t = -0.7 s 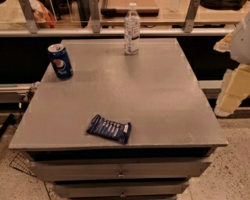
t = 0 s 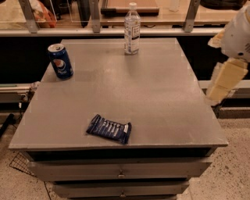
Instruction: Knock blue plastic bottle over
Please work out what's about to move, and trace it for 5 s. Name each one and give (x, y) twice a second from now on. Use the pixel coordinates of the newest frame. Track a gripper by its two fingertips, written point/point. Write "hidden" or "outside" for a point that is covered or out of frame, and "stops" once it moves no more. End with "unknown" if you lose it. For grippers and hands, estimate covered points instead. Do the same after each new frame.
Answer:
clear plastic water bottle: (132, 31) (132, 31) (132, 31) (132, 31) (132, 31) (132, 31) (132, 31) (132, 31) (134, 31) (141, 27) (158, 18)
robot gripper: (210, 103)/(209, 44) (190, 87)/(194, 44) (170, 71)/(180, 44) (162, 61)/(171, 42) (152, 49)/(160, 35) (139, 36)/(147, 25) (127, 31)/(136, 20) (118, 29)/(127, 19) (120, 28)/(127, 20) (130, 23)/(136, 17) (145, 15)/(151, 9)

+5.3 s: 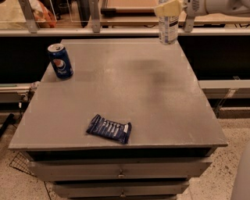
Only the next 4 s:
clear plastic water bottle: (169, 14) (164, 25) (154, 40) (147, 48) (140, 56) (135, 64) (133, 72) stops
robot gripper: (155, 11)/(160, 5) (150, 24)/(154, 15) (140, 43)/(143, 31) (133, 52)/(135, 39) (126, 60)/(128, 47) (121, 70)/(122, 53) (119, 80)/(120, 58) (129, 80)/(131, 57) (139, 80)/(143, 56)

